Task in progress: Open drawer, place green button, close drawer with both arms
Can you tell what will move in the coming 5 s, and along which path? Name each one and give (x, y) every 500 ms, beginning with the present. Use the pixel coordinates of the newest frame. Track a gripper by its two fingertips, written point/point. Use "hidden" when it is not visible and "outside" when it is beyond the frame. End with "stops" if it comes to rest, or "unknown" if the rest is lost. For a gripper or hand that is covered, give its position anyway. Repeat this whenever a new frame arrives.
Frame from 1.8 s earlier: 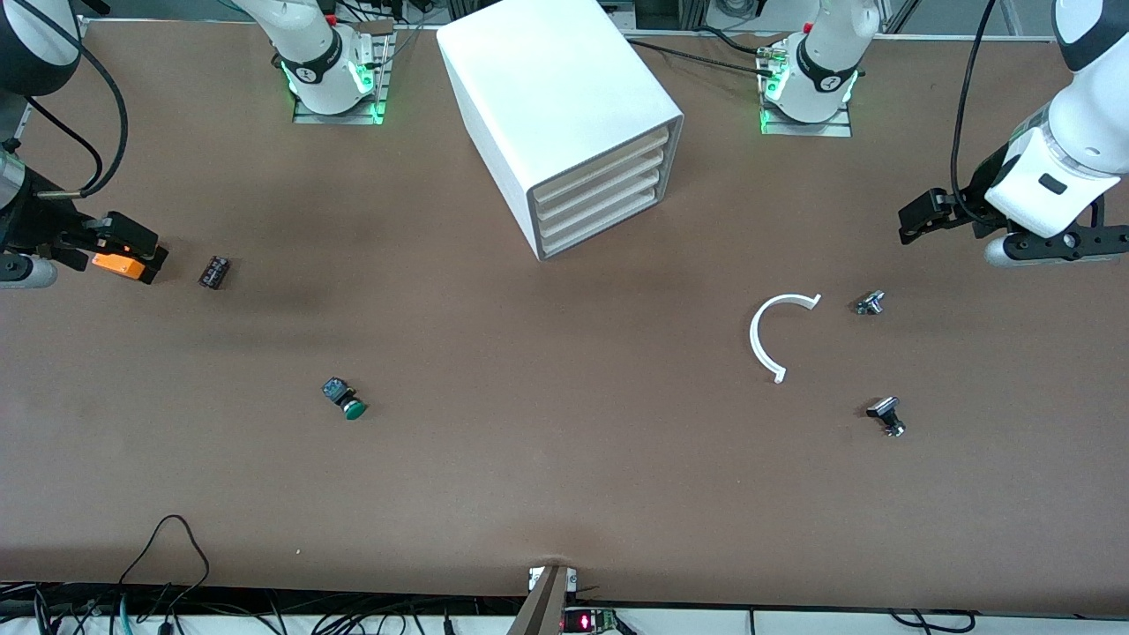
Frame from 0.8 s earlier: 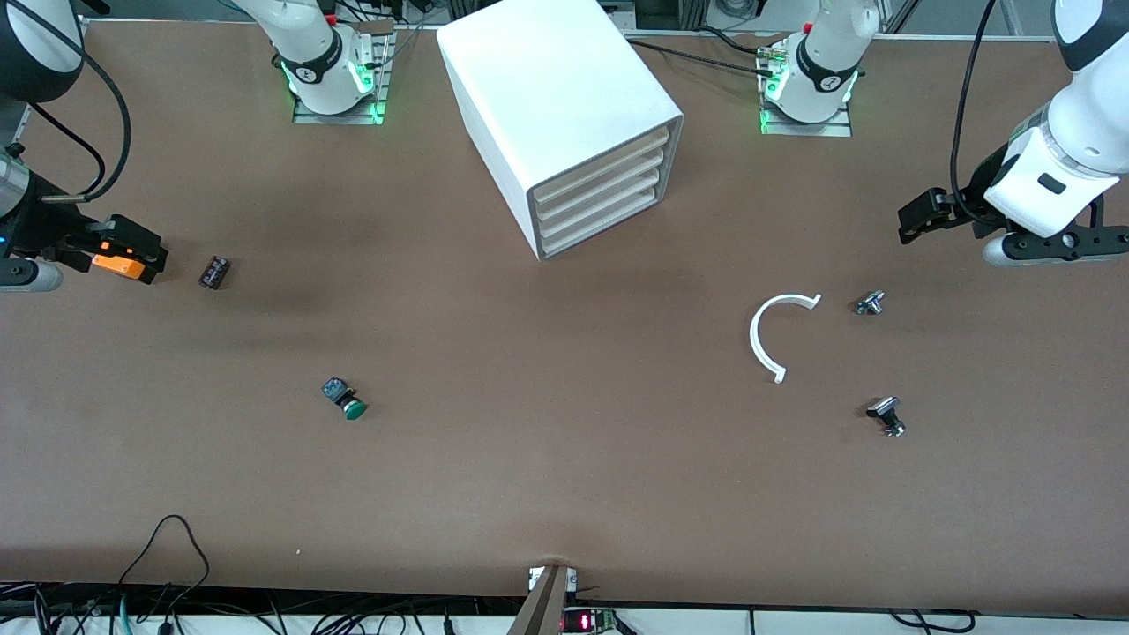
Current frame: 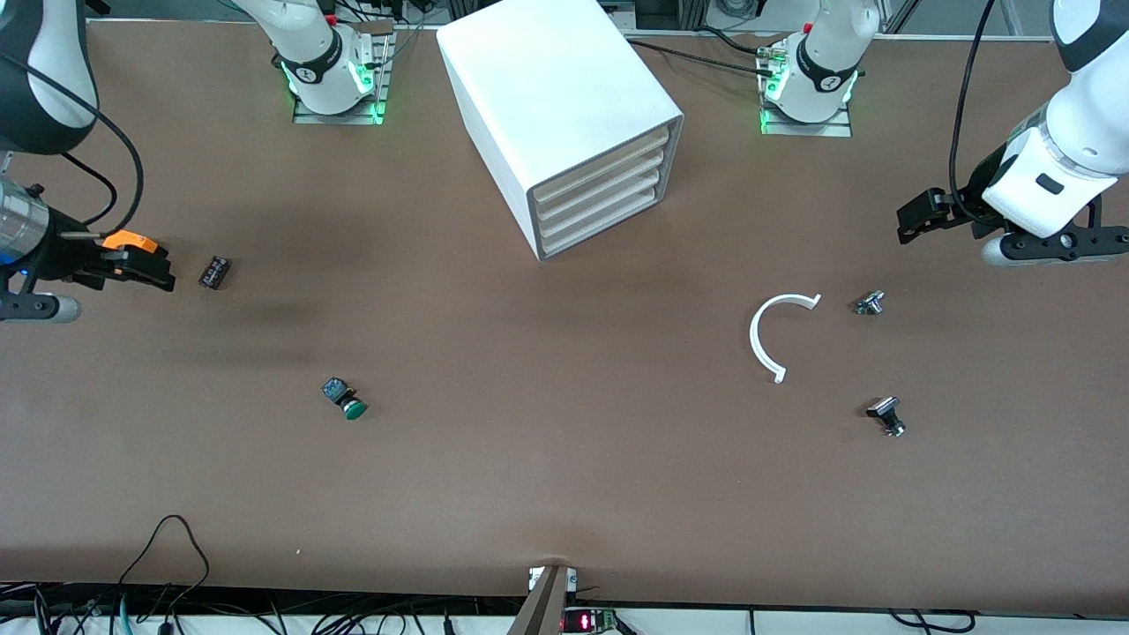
white drawer: (570, 162) (570, 162) (570, 162) (570, 162) (570, 162) (570, 162) (570, 162) (570, 162) (596, 200) (620, 234) (624, 242)
robot's left gripper: (903, 237)/(971, 233) (891, 246)/(956, 242) (818, 261)/(870, 258) (715, 261)/(751, 259) (652, 235)/(677, 242) (626, 207)/(643, 220) (607, 195)/(621, 206) (604, 195)/(608, 199) (629, 237)/(633, 239) (664, 281)/(669, 286) (671, 301)/(690, 316)
robot's right gripper: (104, 283)/(168, 285) (136, 312)/(197, 312) (205, 343)/(261, 338) (274, 367)/(325, 357) (301, 380)/(347, 362) (301, 387)/(344, 364) (303, 392)/(347, 369) (308, 393)/(352, 370) (313, 398)/(355, 375) (343, 399)/(362, 389) (347, 415)/(366, 403)

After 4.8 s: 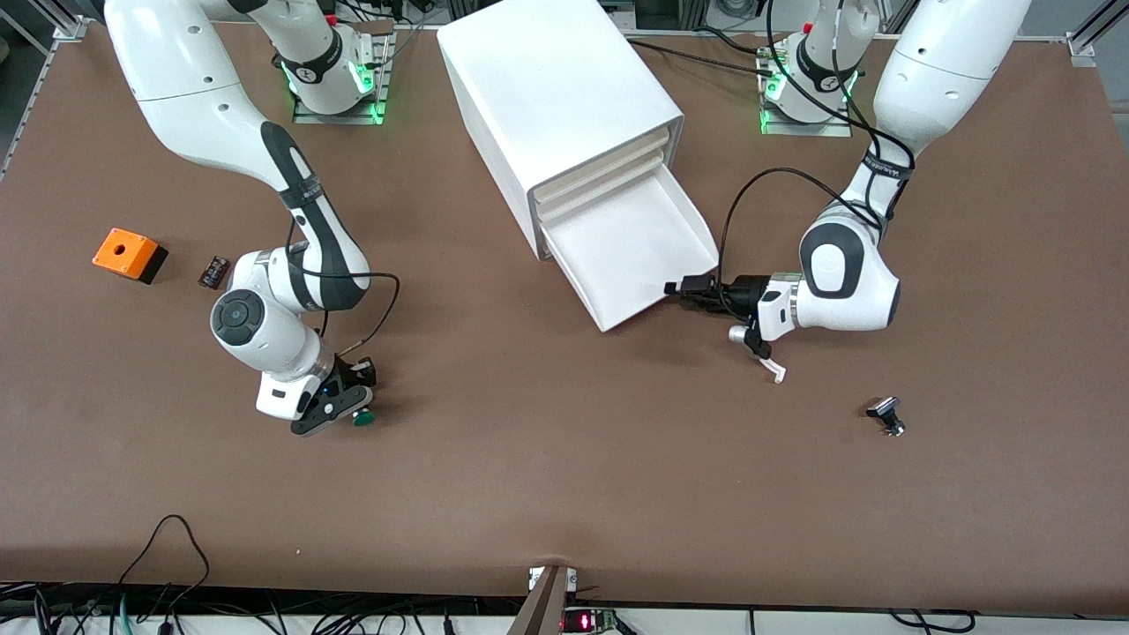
green push button: (353, 407) (367, 419) (440, 391) (523, 349) (582, 301) (612, 269) stops
robot's left gripper: (666, 290)/(679, 301) (736, 321)/(764, 345) (826, 284)/(869, 322) (949, 220)/(1017, 253) (967, 226)/(1044, 242) (974, 229)/(1049, 237) (971, 230)/(1046, 237) (971, 230)/(1045, 237) (971, 230)/(1045, 237) (968, 231)/(1043, 238) (958, 241)/(1031, 248)
robot's right gripper: (346, 406)/(365, 396) (349, 428)/(367, 412) (434, 401)/(448, 380) (509, 363)/(515, 340) (574, 316)/(573, 295) (605, 288)/(598, 269) (609, 282)/(602, 264) (616, 278)/(608, 258) (622, 289)/(611, 246) (593, 306)/(595, 258) (536, 307)/(559, 256)

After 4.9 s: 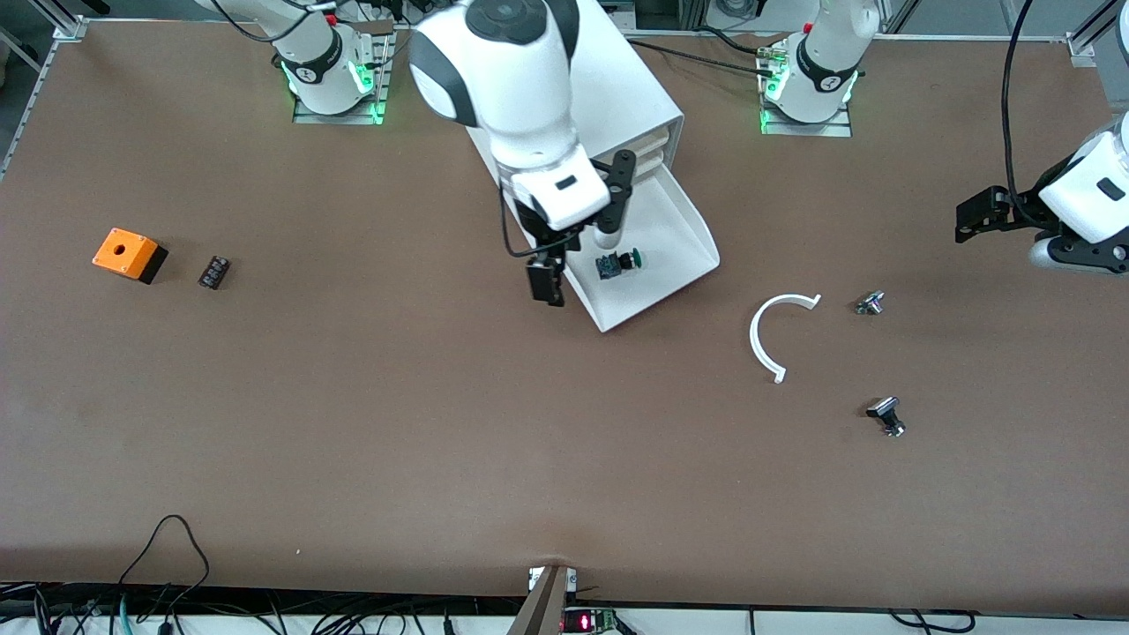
white drawer: (624, 242) (624, 242) (624, 242) (624, 242) (624, 242) (624, 242) (624, 242) (613, 226) (592, 195) (571, 164) (570, 162)
robot's left gripper: (960, 237)/(1033, 244) (946, 268)/(1016, 276) (921, 290)/(985, 301) (885, 293)/(942, 298) (784, 319)/(831, 306) (691, 334)/(730, 316) (675, 329)/(712, 309) (653, 306)/(691, 288) (625, 265)/(666, 252) (608, 225)/(650, 216) (613, 217)/(655, 208)
robot's right gripper: (555, 304)/(571, 253) (453, 304)/(503, 262) (381, 302)/(447, 292) (187, 288)/(250, 302) (56, 249)/(114, 267) (28, 230)/(96, 241) (35, 226)/(104, 233) (45, 192)/(112, 199) (55, 181)/(122, 186) stops

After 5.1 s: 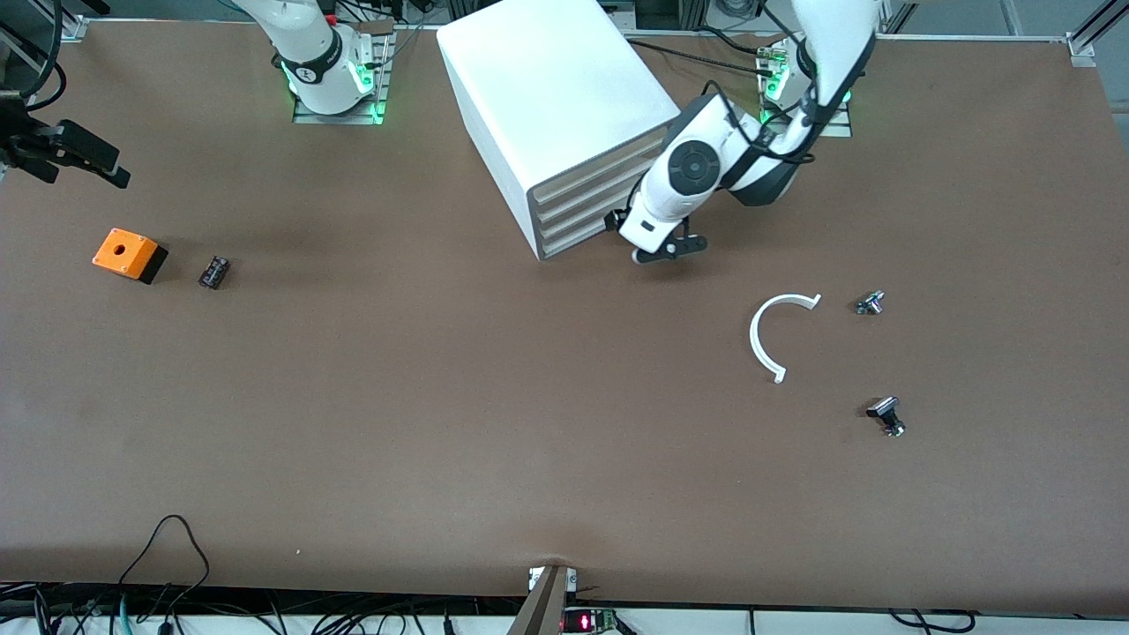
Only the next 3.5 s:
robot's left gripper: (618, 227)/(661, 217) (679, 287)/(722, 269) (808, 276)/(859, 260) (926, 222)/(988, 208) (928, 221)/(996, 216) (921, 220)/(991, 220) (919, 219)/(988, 218) unknown

